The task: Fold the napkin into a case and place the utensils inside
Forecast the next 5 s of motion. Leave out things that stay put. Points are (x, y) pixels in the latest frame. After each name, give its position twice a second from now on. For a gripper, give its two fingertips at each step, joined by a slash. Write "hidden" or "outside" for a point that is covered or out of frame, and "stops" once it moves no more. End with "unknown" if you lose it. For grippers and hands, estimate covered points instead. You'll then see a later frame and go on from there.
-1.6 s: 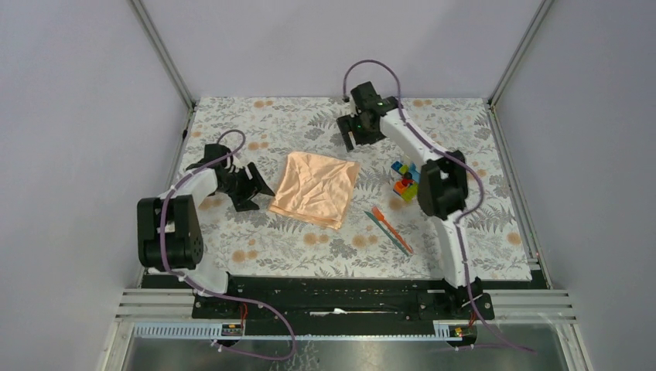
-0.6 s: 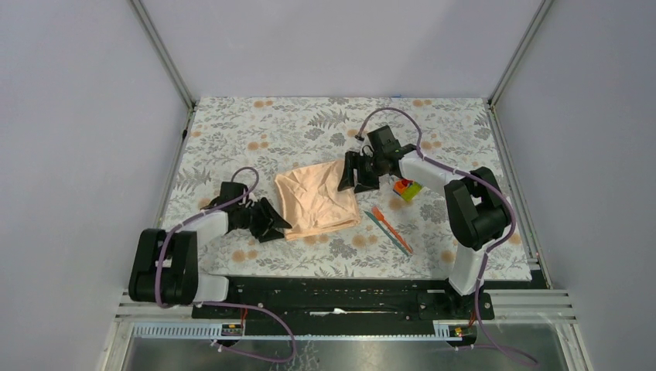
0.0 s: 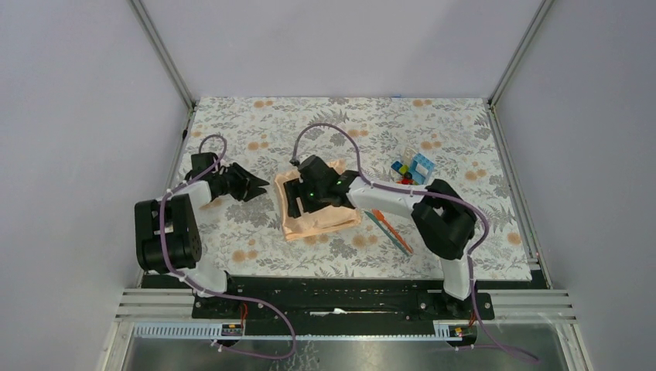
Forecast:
robot's left gripper: (266, 189)/(268, 183) (271, 192)/(275, 180) (270, 192)/(275, 180) (266, 196)/(270, 183) (264, 196)/(269, 183) (267, 202)/(270, 194) (277, 198)/(280, 190) (276, 195)/(279, 189) (278, 188)/(278, 188) (286, 179)/(286, 179) (281, 172)/(281, 172)
robot's right gripper: (290, 213)/(309, 206) (282, 220)/(302, 209) (286, 229)/(304, 217) (283, 234)/(293, 226) (288, 230)/(291, 227) (288, 222)/(288, 222) (291, 210)/(291, 210) (292, 201)/(292, 201) stops

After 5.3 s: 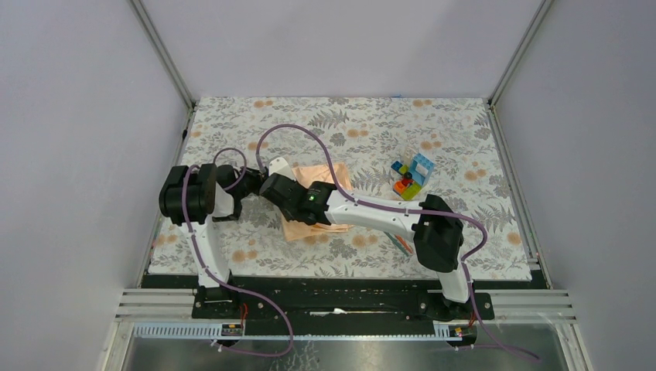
robot's left gripper: (280, 172)/(280, 172) (274, 173)/(274, 172) (259, 187)/(261, 181) (244, 197)/(251, 185) (269, 221)/(276, 213) (264, 226)/(271, 218) (267, 231)/(271, 228) (269, 235)/(269, 235) stops
robot's right gripper: (291, 205)/(291, 205) (288, 205)/(288, 205) (282, 211)/(282, 211) (269, 233)/(288, 221) (322, 205)/(336, 203) (340, 219)/(353, 219) (341, 224)/(355, 229) (342, 223)/(350, 230) (339, 223)/(344, 228) (341, 225)/(341, 225) (339, 215)/(339, 215)

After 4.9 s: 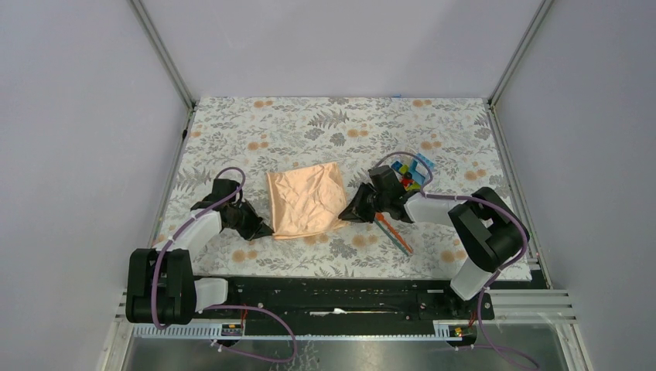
robot's left gripper: (273, 232)/(273, 232) (273, 231)/(273, 231) (273, 231)/(273, 231) (268, 224)/(273, 218) (281, 229)/(281, 229) (280, 231)/(281, 229) (279, 233)/(279, 233) (279, 233)/(279, 233) (279, 233)/(279, 233) (278, 222)/(284, 216) (288, 181)/(289, 179)
robot's right gripper: (340, 217)/(340, 217) (341, 216)/(341, 216) (345, 217)/(345, 217) (347, 215)/(356, 217) (331, 219)/(336, 220) (297, 191)/(307, 192) (270, 198)/(280, 202) (260, 187)/(269, 192) (252, 174)/(262, 180) (260, 160)/(274, 165) (294, 128)/(307, 132)

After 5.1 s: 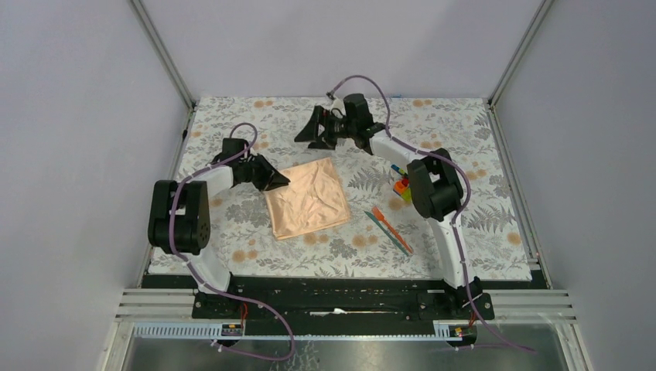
robot's left gripper: (287, 182)/(288, 180) (280, 195)/(282, 193) (274, 197)/(280, 191) (268, 210)/(276, 203) (271, 230)/(277, 224) (281, 237)/(283, 235) (287, 238)/(302, 226) (341, 208)/(359, 207) (348, 204)/(362, 205) (352, 209)/(359, 210) (353, 208)/(354, 208)
robot's right gripper: (295, 140)/(308, 145) (304, 154)/(317, 162) (310, 147)/(325, 152) (331, 169)/(350, 171) (333, 183)/(352, 184) (333, 186)/(351, 186) (353, 183)/(377, 183) (399, 170)/(429, 176) stops

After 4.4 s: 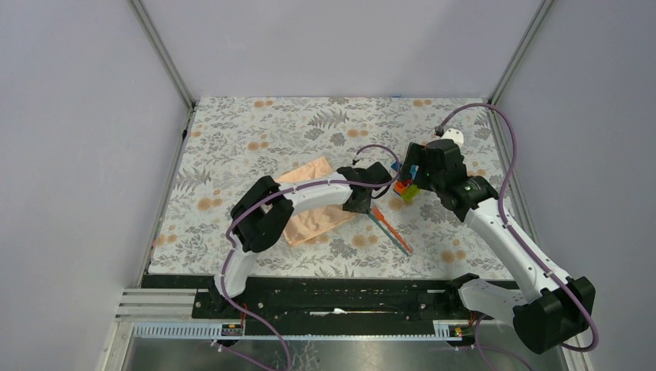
robot's left gripper: (352, 209)/(360, 210) (353, 208)/(355, 209) (353, 202)/(354, 202) (330, 202)/(332, 202) (288, 198)/(290, 197) (276, 194)/(277, 194) (268, 190)/(269, 190) (265, 189)/(266, 189) (263, 187)/(264, 187) (255, 182)/(267, 181) (276, 173)/(276, 173)
robot's right gripper: (403, 171)/(432, 177) (401, 172)/(430, 178) (400, 172)/(429, 178) (398, 173)/(427, 179) (396, 173)/(425, 178) (390, 176)/(418, 179) (378, 182)/(404, 182) (375, 184)/(400, 184) (374, 185)/(399, 185) (348, 195)/(372, 193) (297, 167)/(313, 170)

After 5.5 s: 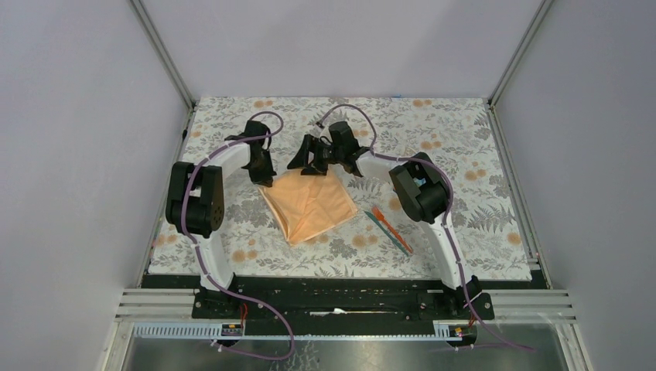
robot's left gripper: (270, 185)/(270, 185) (269, 186)/(269, 186) (269, 186)/(269, 186) (269, 186)/(269, 186) (269, 186)/(269, 186) (269, 186)/(269, 186) (268, 186)/(269, 186) (268, 178)/(268, 178) (265, 188)/(265, 188) (259, 177)/(266, 174) (237, 175)/(246, 170)
robot's right gripper: (289, 167)/(301, 172) (305, 154)/(317, 160) (299, 168)/(311, 174) (286, 205)/(294, 212) (281, 225)/(291, 231) (280, 223)/(290, 227) (277, 233)/(287, 237) (273, 227)/(285, 229) (275, 237)/(287, 238) (283, 224)/(302, 212) (284, 234)/(291, 226)

